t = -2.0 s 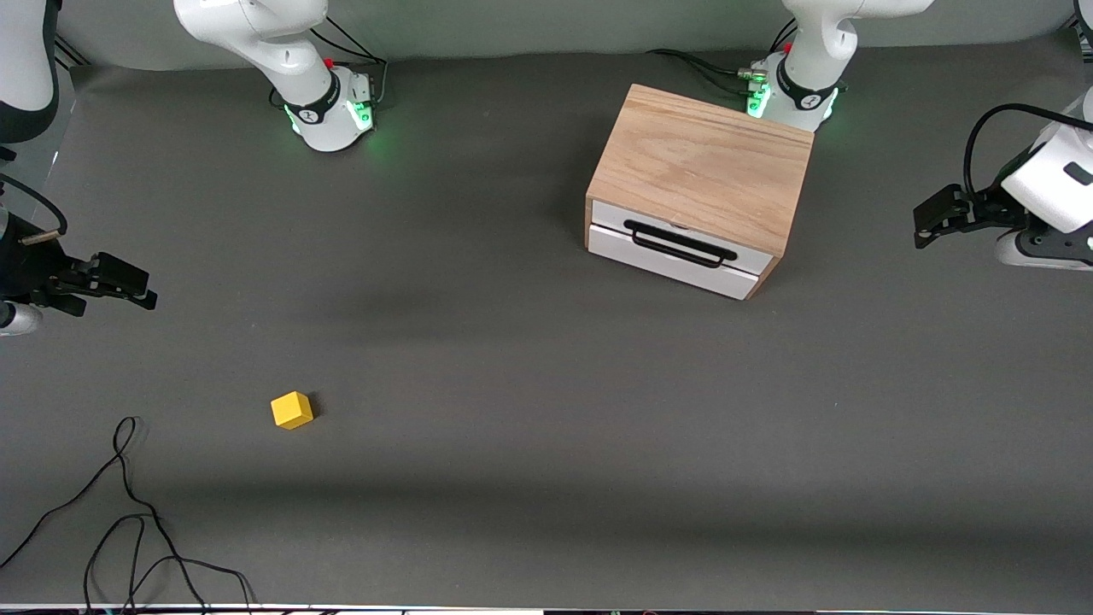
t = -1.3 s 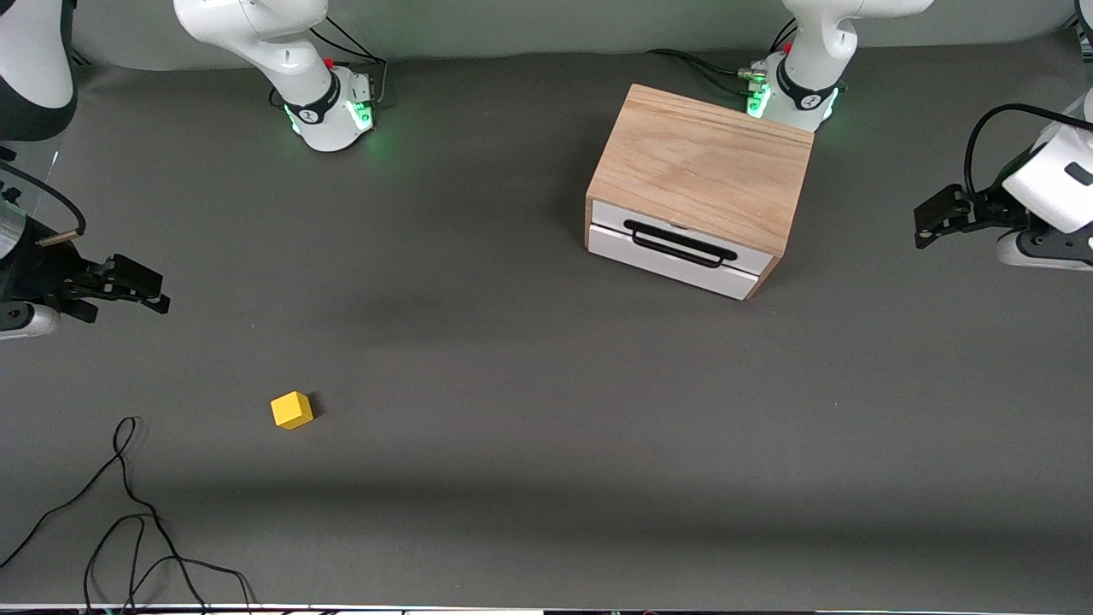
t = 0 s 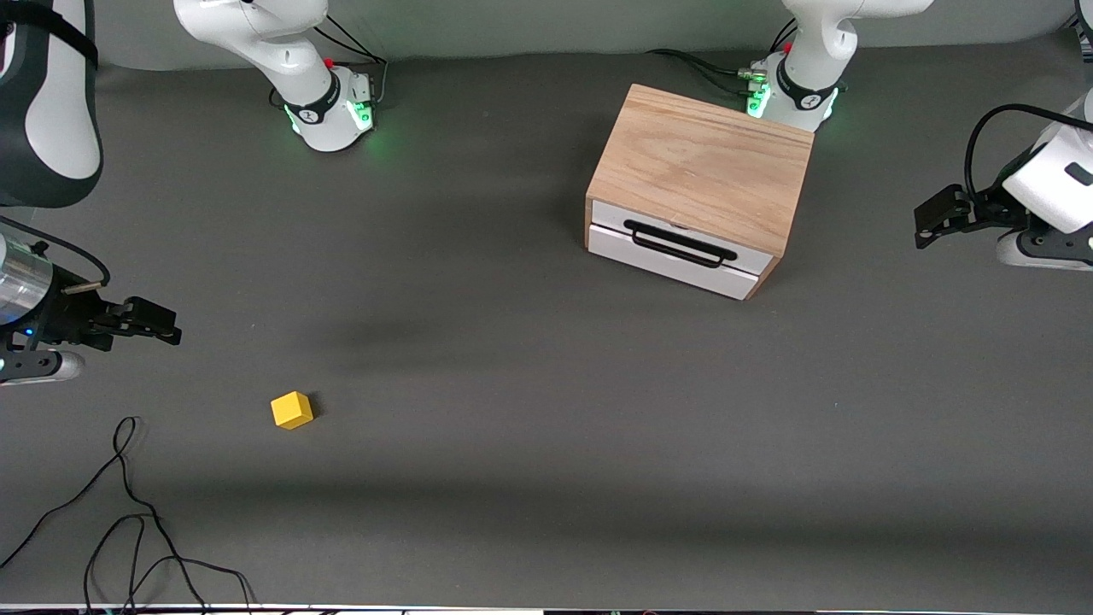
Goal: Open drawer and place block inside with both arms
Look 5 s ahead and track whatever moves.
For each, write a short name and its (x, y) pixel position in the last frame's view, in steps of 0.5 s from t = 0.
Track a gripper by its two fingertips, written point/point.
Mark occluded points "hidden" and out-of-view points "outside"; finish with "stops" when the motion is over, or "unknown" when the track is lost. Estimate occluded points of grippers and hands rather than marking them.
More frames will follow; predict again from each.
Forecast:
robot's left gripper: (922, 242)/(1000, 246) (922, 242)/(1000, 246) (922, 242)/(1000, 246) (922, 242)/(999, 246) (902, 253)/(976, 259) (854, 273)/(922, 270) (742, 297)/(800, 278) (674, 309)/(715, 274) (669, 304)/(700, 264) (672, 294)/(699, 253) (670, 292)/(696, 251)
robot's right gripper: (114, 344)/(177, 339) (107, 336)/(170, 331) (125, 348)/(186, 343) (139, 359)/(198, 354) (165, 376)/(222, 371) (173, 391)/(230, 386) (166, 405)/(224, 400) stops

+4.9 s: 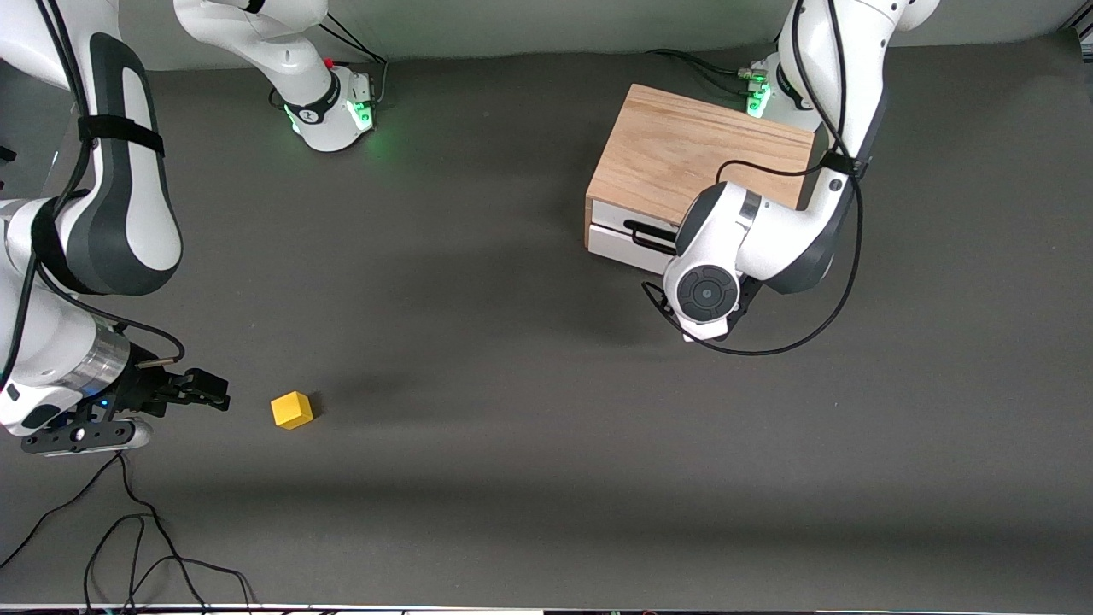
yellow block: (292, 410) (292, 410) (292, 410) (292, 410) (292, 410) (292, 410) (292, 410) (292, 410) (289, 415) (289, 420) (341, 406)
robot's left gripper: (670, 291)/(696, 250) (665, 303)/(690, 263) (654, 330)/(679, 289) (650, 338)/(677, 297) (648, 345)/(675, 305) (651, 347)/(678, 306) (664, 329)/(694, 288) (668, 318)/(698, 275) (667, 323)/(695, 281) (688, 356)/(727, 315) (790, 320)/(854, 294)
robot's right gripper: (166, 410)/(225, 405) (167, 411)/(225, 405) (167, 411)/(225, 406) (180, 418)/(237, 413) (214, 432)/(267, 426) (250, 428)/(297, 415) (259, 417)/(305, 404) (265, 417)/(303, 406) (273, 420)/(299, 412) (273, 426)/(300, 417) (309, 422)/(338, 416)

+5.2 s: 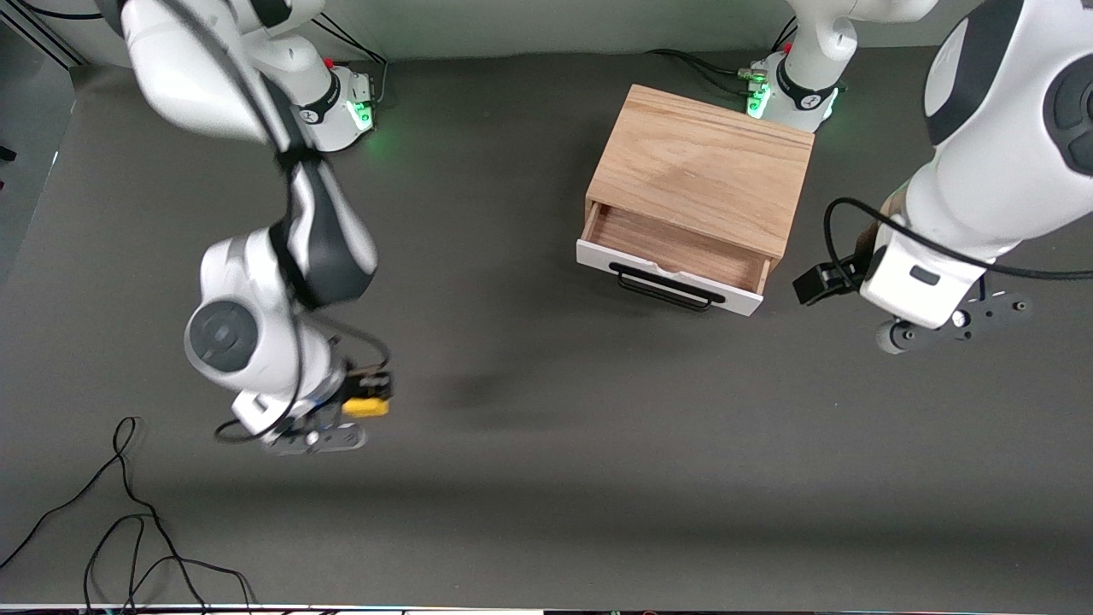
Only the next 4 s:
yellow block: (364, 400) (535, 301) hidden hidden (635, 237) stops
robot's left gripper: (811, 297)/(881, 278) (831, 295)/(909, 282) (856, 285)/(936, 269) (864, 263)/(943, 249) (914, 263)/(989, 260) (910, 239)/(982, 247) (932, 232)/(1011, 241) (930, 231)/(1011, 240) (932, 244)/(1013, 250)
robot's right gripper: (352, 397)/(383, 395) (517, 293)/(550, 298) (597, 257)/(627, 264) (613, 244)/(642, 253) (624, 227)/(653, 236) (617, 224)/(659, 237) (595, 229)/(645, 245) (432, 291)/(494, 299) (240, 323)/(301, 324)

